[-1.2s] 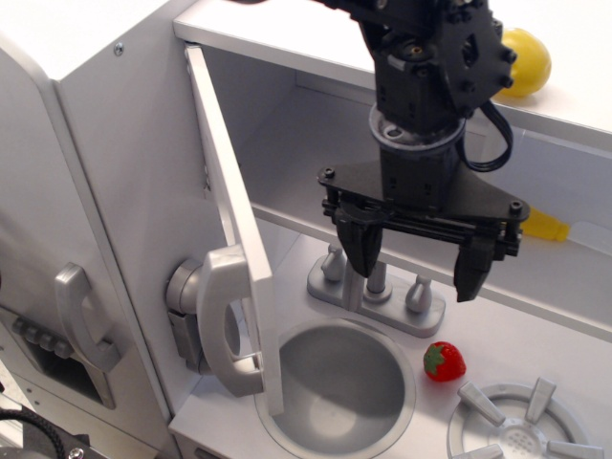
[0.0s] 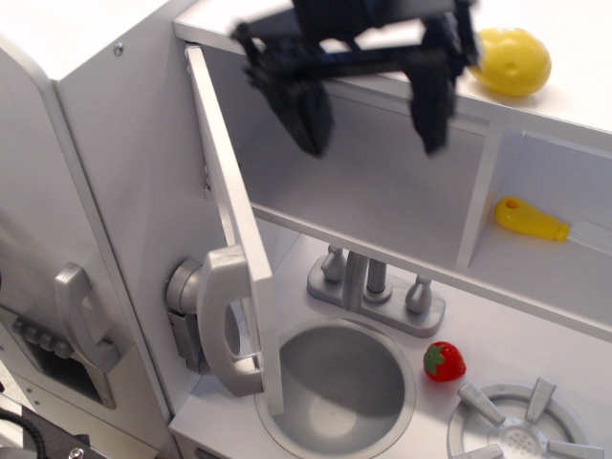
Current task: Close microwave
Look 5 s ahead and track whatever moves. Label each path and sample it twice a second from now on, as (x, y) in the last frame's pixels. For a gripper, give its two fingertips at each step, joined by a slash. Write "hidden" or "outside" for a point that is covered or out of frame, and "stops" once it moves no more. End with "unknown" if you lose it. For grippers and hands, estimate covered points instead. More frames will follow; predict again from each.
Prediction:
gray microwave door: (232, 225) (232, 225) (232, 225) (241, 222) (291, 204) (314, 193) (314, 193) (315, 192) (327, 180) (339, 161) (340, 158)
black robot gripper: (317, 155)/(433, 153) (214, 154)/(320, 149) (170, 167)/(270, 160) (217, 198)/(316, 190) (292, 200)/(395, 190) (315, 226)/(426, 226) (273, 259)/(381, 269) (230, 247)/(326, 253) (275, 211)/(368, 212) (320, 187)/(410, 187) (307, 188)/(402, 190)

